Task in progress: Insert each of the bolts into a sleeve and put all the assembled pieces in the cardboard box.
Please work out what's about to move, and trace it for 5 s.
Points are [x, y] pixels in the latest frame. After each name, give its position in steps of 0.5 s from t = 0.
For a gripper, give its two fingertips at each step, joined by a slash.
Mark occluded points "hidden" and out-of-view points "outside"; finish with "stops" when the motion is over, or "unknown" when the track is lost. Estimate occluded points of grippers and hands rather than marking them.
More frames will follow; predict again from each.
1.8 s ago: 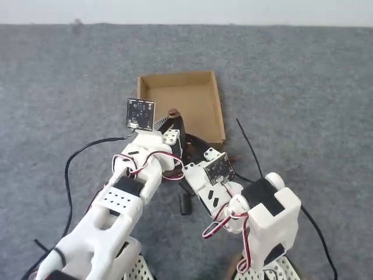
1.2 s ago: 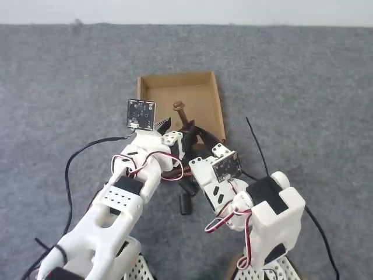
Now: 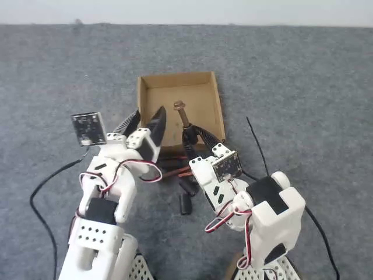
copper bolt: [184, 118] [192, 127] [196, 131] [198, 131] [199, 132] [201, 132] [213, 130] [221, 129] [220, 123] [215, 106] [210, 103]
black sleeve: [190, 134] [193, 132] [196, 131] [197, 131] [198, 132] [200, 133] [213, 131] [220, 130] [218, 121] [212, 101] [207, 97]
left gripper: [139, 108]/[163, 106] [130, 109]/[153, 103] [128, 109]/[151, 102] [122, 117]/[143, 108] [112, 139]/[133, 135] [102, 162]/[122, 161] [97, 169]/[117, 167] [92, 166]/[111, 164] [80, 163]/[99, 159] [71, 161]/[89, 156] [71, 162]/[89, 157]
right gripper: [184, 131]/[194, 126] [187, 128]/[197, 123] [189, 127]/[200, 122] [191, 126]/[201, 122] [192, 128]/[203, 123] [194, 128]/[205, 124] [206, 126]/[217, 122] [213, 125]/[225, 121] [212, 118]/[223, 114] [206, 100]/[218, 96] [201, 98]/[212, 94]

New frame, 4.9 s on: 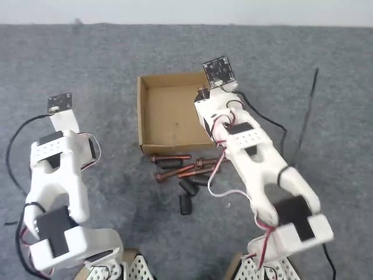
cardboard box: [181, 113] [186, 107] [188, 107] [187, 110] stops
copper bolt: [210, 103] [213, 103] hidden [207, 109] [197, 114] [189, 118] [185, 120] stops
black sleeve: [206, 97] [210, 97] [208, 99] [205, 102] [193, 108] [185, 113] [181, 116] stops
right gripper: [200, 98]/[212, 94] [204, 98]/[215, 94] [202, 100]/[217, 94] [209, 90]/[228, 85] [210, 118]/[228, 112] [204, 152]/[219, 142] [197, 176]/[209, 163] [194, 185]/[204, 170] [195, 188]/[203, 171] stops

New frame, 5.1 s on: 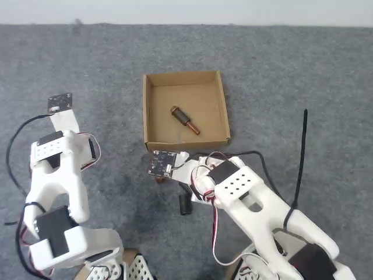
left gripper: [71, 162]/[89, 157] [71, 162]/[89, 157] [71, 162]/[89, 157] [71, 162]/[89, 157] [71, 162]/[89, 157] [71, 161]/[89, 157] [71, 161]/[89, 157] [71, 161]/[89, 157] [71, 161]/[89, 157] [88, 161]/[105, 159] [109, 161]/[127, 163]
right gripper: [197, 188]/[202, 171] [197, 187]/[199, 174] [198, 180]/[202, 169] [218, 168]/[229, 162] [251, 166]/[262, 164] [254, 170]/[265, 167] [251, 172]/[262, 169] [248, 174]/[258, 169] [245, 174]/[255, 168] [247, 173]/[258, 168] [250, 171]/[261, 167]

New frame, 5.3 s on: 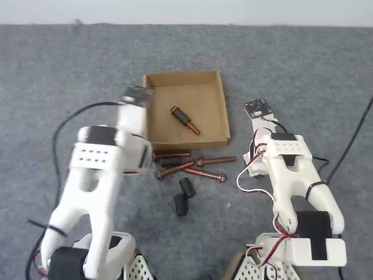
copper bolt: [174, 170] [174, 170] [174, 169] [165, 168] [143, 164] [124, 162] [119, 164] [115, 166] [115, 166] [116, 163] [117, 156]
left gripper: [121, 162]/[139, 164] [133, 164]/[149, 170] [145, 166]/[159, 176] [143, 166]/[155, 178] [120, 163]/[132, 175] [99, 161]/[110, 171] [84, 159]/[98, 163] [74, 161]/[90, 159] [81, 176]/[99, 173] [89, 176]/[104, 176] [90, 164]/[104, 164]

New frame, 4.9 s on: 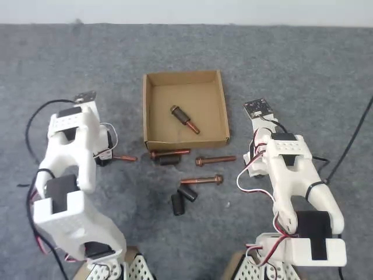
copper bolt: [117, 157] [118, 154] [121, 149] [126, 143] [129, 141] [129, 141] [125, 142] [124, 145] [128, 148] [131, 150] [132, 149]
left gripper: [90, 165]/[104, 165] [91, 160]/[105, 160] [95, 152]/[109, 152] [103, 142]/[118, 140] [110, 135]/[125, 132] [113, 139]/[128, 134] [112, 141]/[124, 134] [114, 143]/[126, 138] [117, 143]/[130, 141] [119, 144]/[134, 144] [122, 145]/[135, 145]

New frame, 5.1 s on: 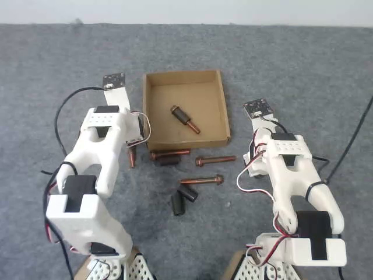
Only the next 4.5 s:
black sleeve: [258, 169] [258, 169] hidden hidden hidden hidden [267, 110] [266, 118] [265, 123] [240, 125]
copper bolt: [132, 149] [132, 149] [128, 149] [125, 149] stops
left gripper: [123, 146]/[136, 145] [125, 143]/[135, 142] [122, 144]/[132, 142] [120, 144]/[129, 143] stops
right gripper: [252, 170]/[263, 167] [252, 170]/[263, 167] [253, 166]/[264, 163] [255, 155]/[267, 152] [265, 121]/[277, 119] [265, 99]/[277, 97] [262, 105]/[274, 103] [260, 114]/[273, 114] [260, 119]/[272, 119] [234, 123]/[247, 121]

